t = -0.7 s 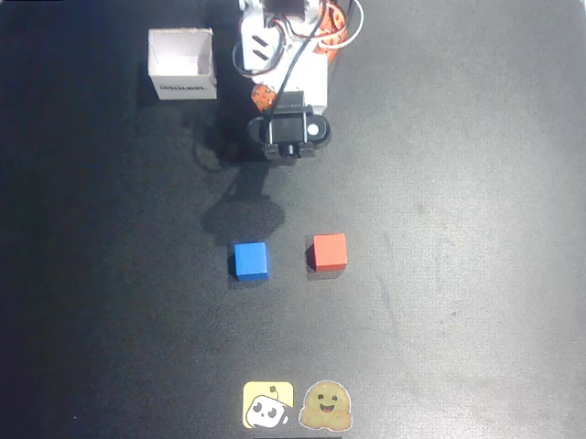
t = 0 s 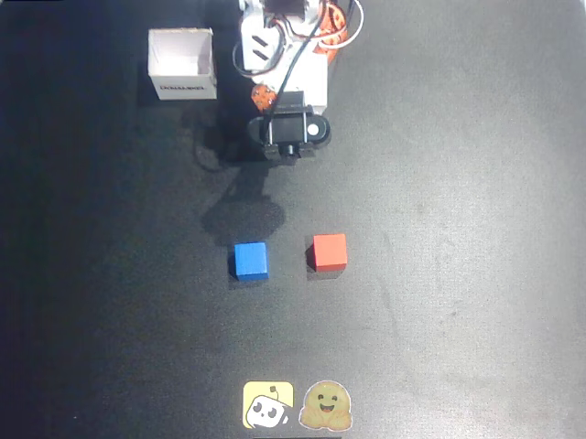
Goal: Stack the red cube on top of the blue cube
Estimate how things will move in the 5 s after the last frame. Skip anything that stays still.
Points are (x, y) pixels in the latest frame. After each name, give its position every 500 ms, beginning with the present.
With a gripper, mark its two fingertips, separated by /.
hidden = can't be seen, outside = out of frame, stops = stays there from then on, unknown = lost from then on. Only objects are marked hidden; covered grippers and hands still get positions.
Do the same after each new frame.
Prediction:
red cube: (330, 252) (330, 252) (330, 252) (330, 252) (330, 252) (330, 252) (330, 252) (333, 252) (306, 242) (273, 235) (253, 240)
orange and white gripper: (289, 158)/(298, 158) (290, 158)/(298, 158) (290, 158)/(299, 158) (301, 190)/(321, 187) (300, 226)/(337, 218) (296, 259)/(351, 247) (301, 269)/(354, 257) (314, 260)/(351, 254) (290, 248)/(325, 246) (256, 239)/(292, 241) (235, 242)/(271, 246)

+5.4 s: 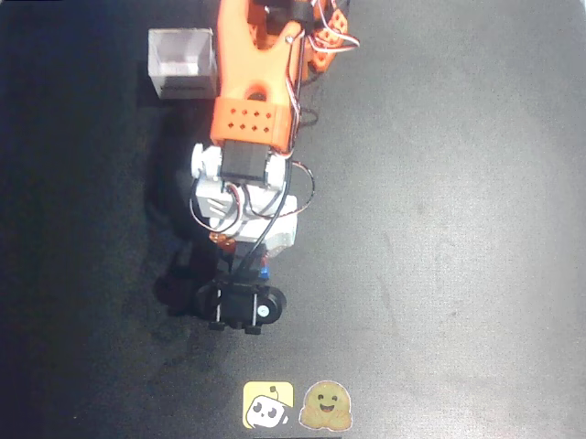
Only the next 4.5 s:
orange and white gripper: (232, 252)/(268, 256) (233, 256)/(269, 260) (220, 258)/(271, 260) (226, 244)/(272, 245) (249, 181)/(284, 179) (283, 161)/(298, 161) (292, 161)/(300, 162) stops

